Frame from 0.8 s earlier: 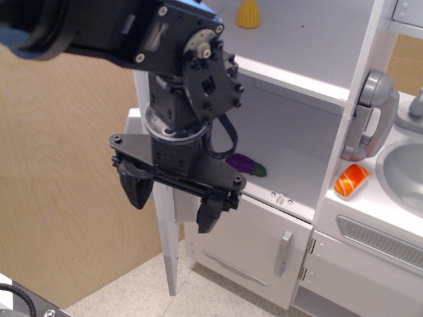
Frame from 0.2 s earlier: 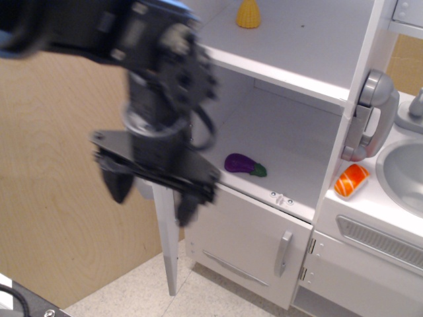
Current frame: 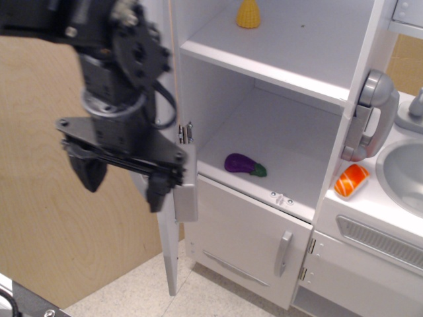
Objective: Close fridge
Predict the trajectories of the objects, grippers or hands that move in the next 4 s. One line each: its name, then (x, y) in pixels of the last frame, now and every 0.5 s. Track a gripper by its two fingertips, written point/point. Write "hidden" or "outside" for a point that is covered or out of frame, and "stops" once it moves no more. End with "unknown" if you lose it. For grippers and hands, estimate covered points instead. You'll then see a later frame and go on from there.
white fridge door: (161, 122) (161, 122) (164, 123) (183, 125) (219, 120) (248, 113) (259, 106) (264, 100) (264, 100)
black robot gripper: (93, 192)/(155, 211) (60, 154)/(122, 169) (52, 120)/(112, 131) (88, 95)/(147, 104) (135, 77)/(191, 86) (167, 58)/(219, 64) (180, 60)/(231, 67) (181, 72)/(231, 82) (159, 91)/(210, 106)

